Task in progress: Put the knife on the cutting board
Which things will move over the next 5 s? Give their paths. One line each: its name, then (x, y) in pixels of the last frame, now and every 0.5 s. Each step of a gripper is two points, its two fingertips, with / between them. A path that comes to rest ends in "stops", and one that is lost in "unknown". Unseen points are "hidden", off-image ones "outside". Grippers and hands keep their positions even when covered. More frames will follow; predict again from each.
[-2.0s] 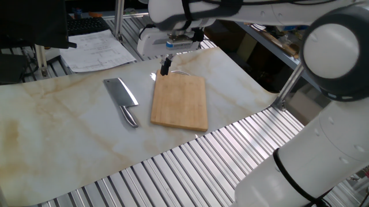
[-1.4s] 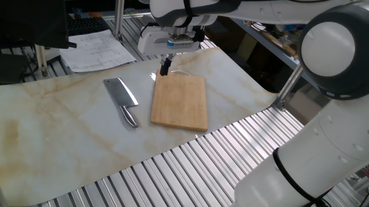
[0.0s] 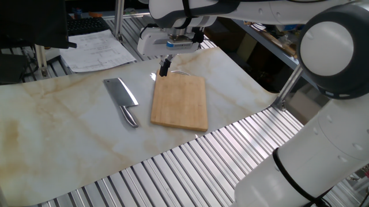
gripper: (163, 75)/(163, 75) (163, 75)/(163, 75) (163, 75)/(163, 75) (163, 76)/(163, 76) (162, 77)/(162, 77) (162, 79)/(162, 79) (160, 82)/(160, 82) (157, 90)/(157, 90) stops

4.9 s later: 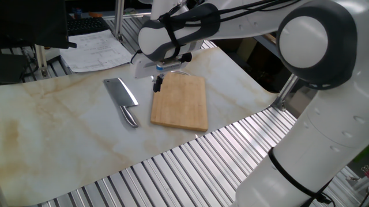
gripper: (157, 91)/(157, 91) (157, 92)/(157, 92) (155, 92)/(155, 92) (144, 100)/(144, 100) (137, 107)/(137, 107) (133, 108)/(133, 108) (132, 109)/(132, 109) (132, 110)/(132, 110) (125, 111)/(125, 111) stops

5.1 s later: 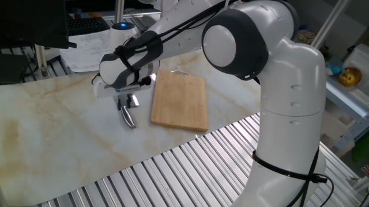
gripper: (125, 108)/(125, 108) (125, 108)/(125, 108) (132, 106)/(115, 110) (135, 106)/(116, 110) (137, 106)/(117, 110) (138, 108)/(118, 112) (133, 111)/(113, 115) stops

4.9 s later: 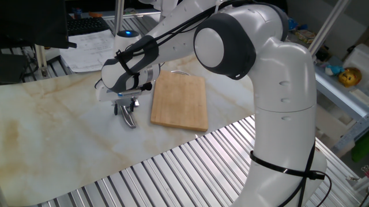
steel cleaver knife: (123, 100) (123, 100) (122, 101) (123, 100) (124, 98) (127, 96) (130, 94) (132, 93) (136, 92) (139, 91) (144, 90)
gripper: (133, 110)/(113, 114) (133, 110)/(113, 114) (127, 111)/(120, 113) (127, 111)/(122, 112) (128, 107)/(123, 108) (131, 104)/(126, 105) (134, 102)/(129, 103) (136, 100)/(131, 101) (138, 98)/(134, 99) (143, 97)/(138, 98) (146, 96)/(141, 97)

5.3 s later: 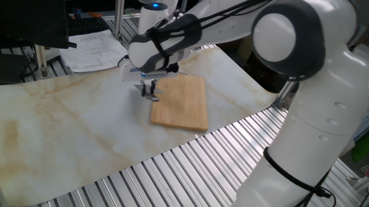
steel cleaver knife: (146, 90) (152, 89) (156, 90) (160, 90) (164, 89) (168, 89) (170, 87) stops
gripper: (150, 94)/(145, 95) (156, 93)/(151, 94) (161, 93)/(156, 94) (164, 93)/(159, 94) (167, 94)/(162, 95) (170, 93)/(166, 93) (173, 91)/(168, 92) (175, 91)/(170, 92) (176, 91)/(171, 92) (177, 92)/(172, 92) (174, 92)/(169, 93)

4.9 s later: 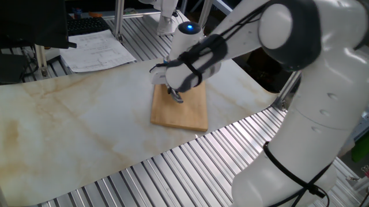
steel cleaver knife: (173, 86) (170, 88) (169, 88) (169, 89) (169, 89) stops
gripper: (174, 92)/(170, 93) (171, 94)/(166, 95) (169, 95)/(165, 96) (170, 96)/(166, 97) (170, 97)/(166, 98) (169, 98)/(165, 99) (169, 98)/(165, 99) (169, 98)/(165, 99) (177, 96)/(158, 100) stops

